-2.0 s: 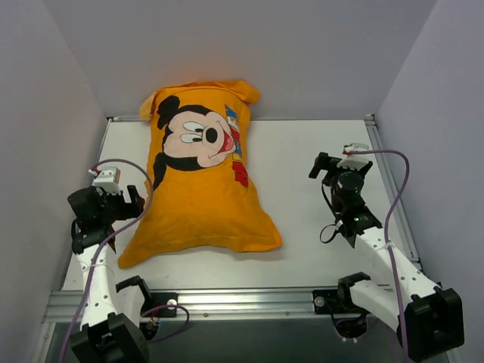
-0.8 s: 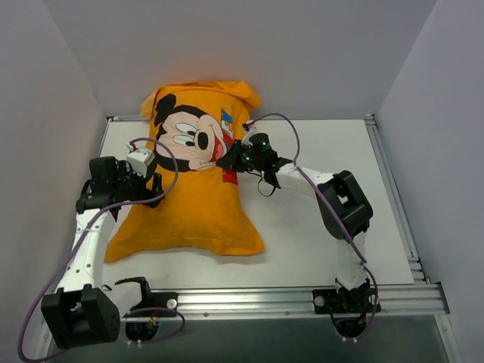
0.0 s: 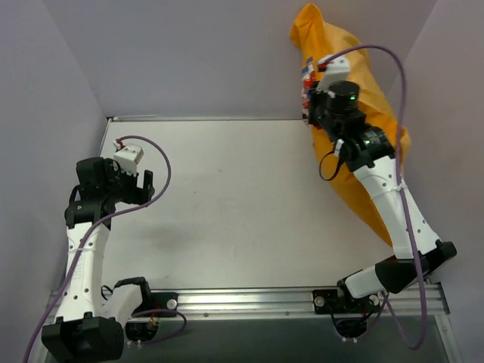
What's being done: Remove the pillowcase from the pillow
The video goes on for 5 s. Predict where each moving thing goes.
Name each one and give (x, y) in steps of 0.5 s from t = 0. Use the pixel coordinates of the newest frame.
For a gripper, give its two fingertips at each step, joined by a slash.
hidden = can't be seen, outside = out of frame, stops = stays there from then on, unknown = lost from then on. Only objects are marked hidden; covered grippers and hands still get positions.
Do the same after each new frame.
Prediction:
orange Mickey Mouse pillowcase: (357, 121) (247, 204) (240, 207) (247, 180) (248, 154) (245, 151) (256, 163) (252, 203) (250, 208) (216, 196) (176, 188)
robot's left gripper: (129, 183)/(154, 190) (125, 183)/(151, 190) (124, 178)/(150, 185) (123, 177)/(150, 184) (125, 179)/(151, 186) (117, 182)/(143, 185) (128, 182)/(153, 189) (190, 190)/(197, 217) (194, 200)/(198, 224) (195, 223)/(195, 223) (201, 200)/(201, 200)
robot's right gripper: (308, 101)/(310, 101) (194, 236)/(201, 219) (235, 171)/(262, 162) (290, 181)/(290, 181) (256, 114)/(282, 111) (190, 163)/(209, 154) (230, 183)/(230, 183) (246, 207)/(257, 196) (303, 187)/(326, 193) (228, 135)/(232, 135) (252, 149)/(269, 151)

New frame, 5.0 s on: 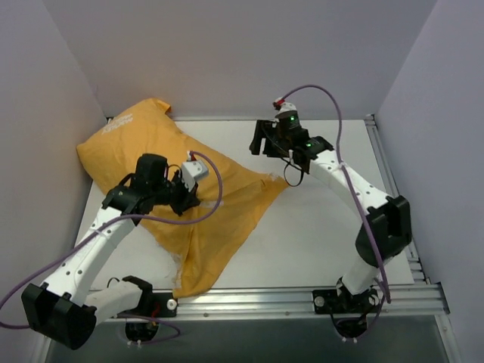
robot's left gripper: (200, 203)/(200, 203) (201, 192)/(201, 192) (200, 191)/(201, 192) (194, 186)/(194, 186) (188, 179)/(188, 179) (194, 191)/(194, 191) (179, 169)/(197, 188) (248, 189)/(249, 209) (258, 207)/(255, 219) (257, 194)/(252, 212) (254, 192)/(242, 213)
robot's right gripper: (249, 147)/(266, 148) (215, 199)/(231, 200) (211, 201)/(211, 201) (237, 227)/(237, 227) (266, 233)/(269, 233) (249, 186)/(270, 188) (259, 204)/(259, 204) (258, 197)/(258, 197) (262, 205)/(262, 205) (263, 208)/(263, 208) (265, 209)/(265, 209)

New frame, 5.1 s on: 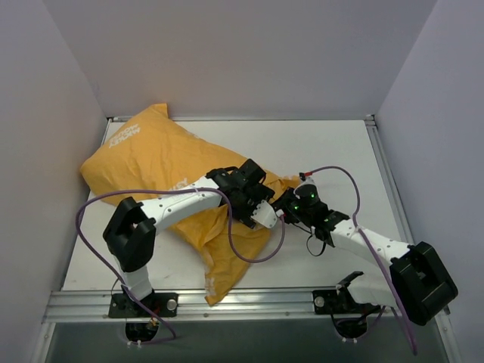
orange Mickey Mouse pillowcase: (185, 191) (185, 191) (185, 190) (185, 188) (183, 185) (178, 186) (174, 185) (169, 185) (176, 181) (176, 175) (177, 168)
white pillow: hidden hidden hidden (183, 185) (182, 184) (178, 184) (175, 184) (171, 183) (178, 179) (178, 174) (180, 166)
robot's left gripper: (255, 194)/(243, 214) (257, 207)/(240, 222) (249, 210)/(241, 216) (241, 191)/(240, 191) (235, 193)/(235, 193) (236, 193)/(236, 194) (237, 202)/(237, 202) (241, 171)/(241, 171) (243, 160)/(243, 160) (240, 149)/(240, 149) (235, 127)/(235, 127)
robot's right gripper: (265, 209)/(265, 209) (265, 210)/(265, 210) (266, 212)/(266, 212) (277, 191)/(277, 191) (272, 161)/(272, 161) (255, 144)/(255, 144) (245, 163)/(245, 163) (236, 176)/(238, 177) (257, 165)/(274, 166) (232, 214)/(247, 209) (242, 212)/(242, 212)

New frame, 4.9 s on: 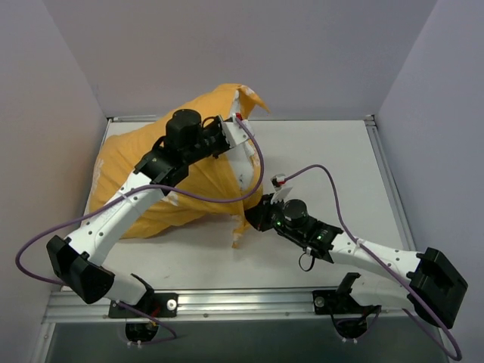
orange Mickey Mouse pillowcase: (177, 169) (174, 163) (171, 165) (184, 165) (196, 170) (195, 170) (194, 168) (188, 164) (186, 162) (183, 162) (179, 178)
white pillow: (180, 166) (180, 160) (178, 161) (192, 163) (199, 168) (198, 169) (197, 167) (191, 164) (189, 162) (186, 162) (182, 175)
robot's left gripper: (236, 129)/(236, 129) (221, 116)/(221, 117) (218, 123)/(218, 124) (249, 131)/(249, 131) (248, 145)/(248, 145) (249, 144)/(249, 144) (248, 143)/(248, 143) (246, 142)/(246, 142) (246, 140)/(246, 140) (244, 140)/(244, 140) (229, 113)/(246, 141)
robot's right gripper: (242, 213)/(242, 213) (259, 190)/(259, 190) (258, 188)/(258, 188) (228, 192)/(239, 194) (282, 176)/(305, 177) (247, 174)/(266, 169) (234, 170)/(256, 167) (223, 163)/(244, 162) (221, 163)/(239, 160) (222, 162)/(229, 161) (236, 180)/(241, 180)

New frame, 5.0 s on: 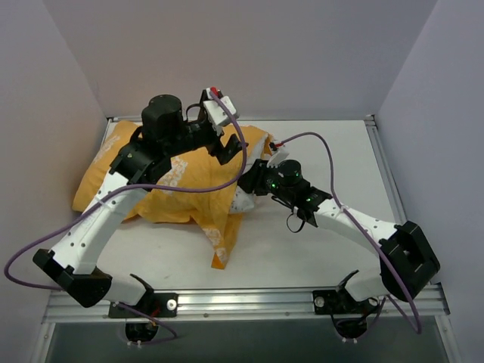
orange Mickey Mouse pillowcase: (178, 178) (181, 181) (183, 180) (188, 176) (166, 173) (162, 172) (159, 172) (159, 172) (157, 171) (155, 170) (151, 167)
white pillow: (182, 175) (185, 178) (190, 178) (203, 177) (177, 176) (174, 175) (173, 175) (173, 175) (172, 175) (171, 173) (167, 168)
robot's left gripper: (231, 115)/(248, 143) (189, 173)/(193, 200) (187, 184)/(187, 184) (159, 167)/(159, 167) (144, 162)/(144, 162) (173, 129)/(185, 157) (227, 159)/(232, 182) (225, 159)/(230, 177) (217, 151)/(222, 168) (217, 155)/(217, 155) (223, 152)/(223, 152)
robot's right gripper: (235, 179)/(240, 179) (249, 189)/(253, 190) (253, 190)/(255, 191) (308, 180)/(309, 180) (298, 185)/(298, 185) (252, 181)/(267, 186) (236, 184)/(250, 192) (231, 184)/(243, 192) (231, 183)/(242, 191) (226, 178)/(238, 186) (221, 174)/(221, 174)

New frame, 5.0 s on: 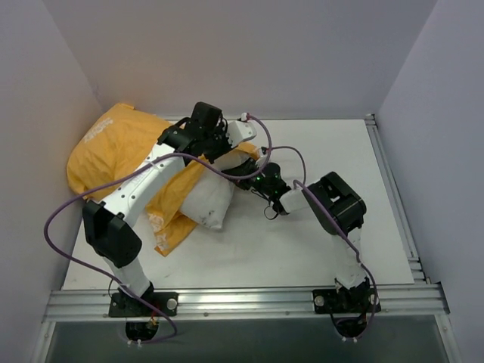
orange Mickey Mouse pillowcase: (150, 166) (154, 172) (193, 198) (208, 209) (230, 207) (229, 205) (222, 193) (220, 188) (201, 186) (183, 185) (181, 185)
white pillow: (166, 168) (171, 177) (229, 196) (245, 205) (255, 203) (255, 202) (250, 195) (253, 190) (230, 194) (206, 199) (204, 199)
robot's left gripper: (223, 152)/(223, 152) (218, 140)/(218, 140) (212, 147)/(212, 147) (204, 138)/(217, 160) (139, 169)/(155, 187) (154, 225)/(158, 230) (125, 185)/(125, 185) (107, 168)/(107, 168) (62, 127)/(62, 127) (84, 123)/(84, 123) (83, 121)/(83, 121)
robot's right gripper: (221, 174)/(221, 174) (220, 194)/(220, 194) (299, 185)/(300, 186) (322, 184)/(323, 184) (329, 181)/(330, 182) (330, 181)/(330, 182) (332, 188)/(333, 189) (339, 185)/(340, 186) (361, 157)/(362, 158) (247, 198)/(266, 182) (241, 228)/(259, 208)

